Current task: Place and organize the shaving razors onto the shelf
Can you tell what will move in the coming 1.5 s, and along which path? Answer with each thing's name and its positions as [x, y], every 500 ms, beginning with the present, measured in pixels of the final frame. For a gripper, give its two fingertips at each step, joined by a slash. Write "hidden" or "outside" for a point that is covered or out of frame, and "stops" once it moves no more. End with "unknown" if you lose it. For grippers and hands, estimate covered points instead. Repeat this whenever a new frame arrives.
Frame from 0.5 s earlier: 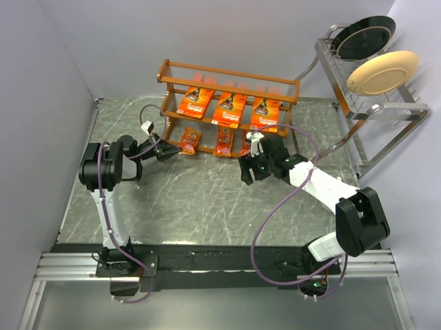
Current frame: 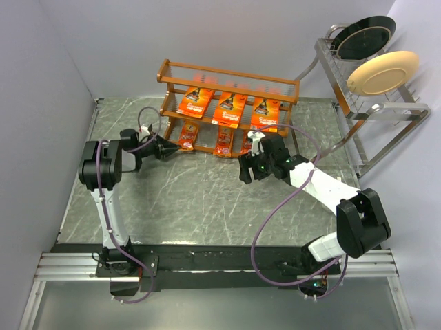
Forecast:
robot's left gripper: [181, 147]/[181, 147] [184, 145]/[184, 145] [176, 154]/[182, 139] [152, 166]/[165, 156]
robot's right gripper: [241, 178]/[256, 171] [240, 177]/[255, 170] [240, 177]/[255, 170] [249, 171]/[270, 165]

